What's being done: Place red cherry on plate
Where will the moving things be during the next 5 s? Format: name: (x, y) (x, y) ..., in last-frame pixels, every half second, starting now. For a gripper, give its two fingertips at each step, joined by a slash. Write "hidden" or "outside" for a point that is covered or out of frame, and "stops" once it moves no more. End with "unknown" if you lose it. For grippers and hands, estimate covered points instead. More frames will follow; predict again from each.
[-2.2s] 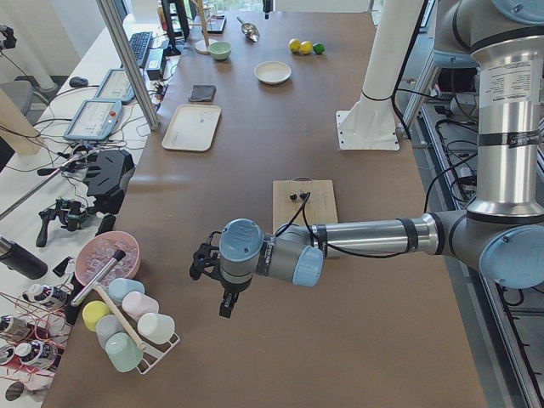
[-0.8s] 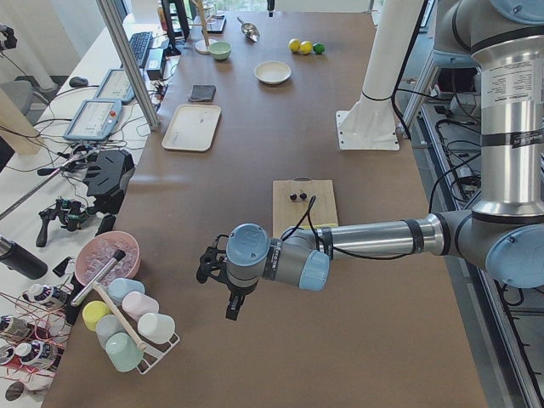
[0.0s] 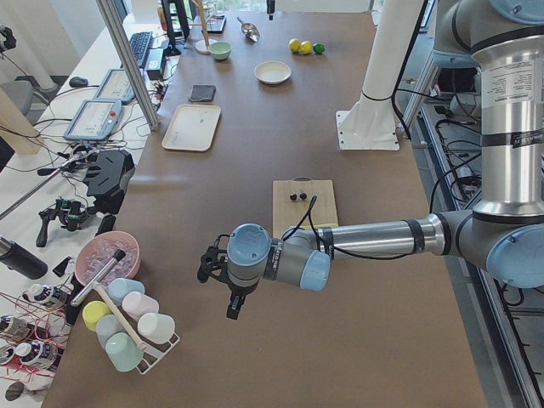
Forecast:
cream round plate: (273, 72) (273, 72) (273, 72) (273, 72) (272, 73) (272, 73) (271, 81) (276, 97) (282, 109) (284, 112) (285, 113)
left gripper: (229, 318)/(235, 320) (228, 317)/(235, 319) (227, 316)/(234, 318) (227, 314)/(234, 316) (227, 310)/(234, 311) (227, 305)/(234, 307) (241, 269)/(247, 270) (264, 230)/(269, 230) (283, 214)/(288, 214) (290, 208)/(295, 208) (293, 205)/(299, 205)
right gripper: (269, 20)/(272, 20) (269, 36)/(271, 35) (269, 52)/(270, 51) (269, 64)/(269, 62) (269, 64)/(269, 62) (269, 64)/(269, 62) (270, 73)/(270, 71) (276, 88)/(276, 87) (282, 100)/(282, 98) (284, 103)/(284, 101) (285, 104)/(285, 102)

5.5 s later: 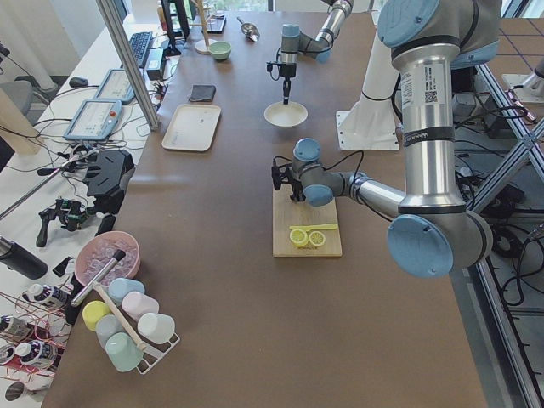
dark red cherry pair: (298, 196) (297, 196) (295, 179) (293, 154) (291, 129) (291, 120) stops
left gripper: (297, 201)/(302, 201) (297, 201)/(302, 201) (295, 184)/(300, 184) (292, 158)/(297, 158) (289, 132)/(294, 132) (286, 124)/(291, 123) (283, 128)/(289, 127) (271, 146)/(277, 146) (248, 182)/(254, 186) (237, 223)/(244, 228) (237, 269)/(244, 273)
right gripper: (286, 105)/(286, 103) (286, 106)/(286, 103) (283, 98)/(283, 96) (277, 86)/(277, 83) (271, 74)/(271, 71) (268, 65)/(268, 63) (268, 60)/(268, 57) (267, 51)/(268, 49) (266, 37)/(268, 37) (266, 28)/(269, 28) (267, 22)/(270, 22)

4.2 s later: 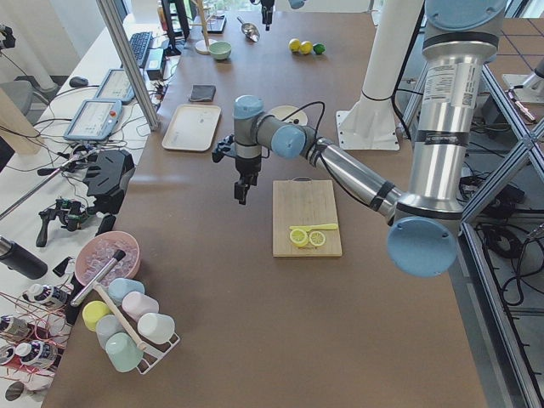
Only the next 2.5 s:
left gripper: (237, 200)/(243, 205) (237, 246)/(244, 250) (237, 291)/(245, 295) (237, 298)/(245, 301) stops
right gripper: (266, 31)/(269, 31) (267, 25)/(269, 25) (268, 19)/(270, 19) stops

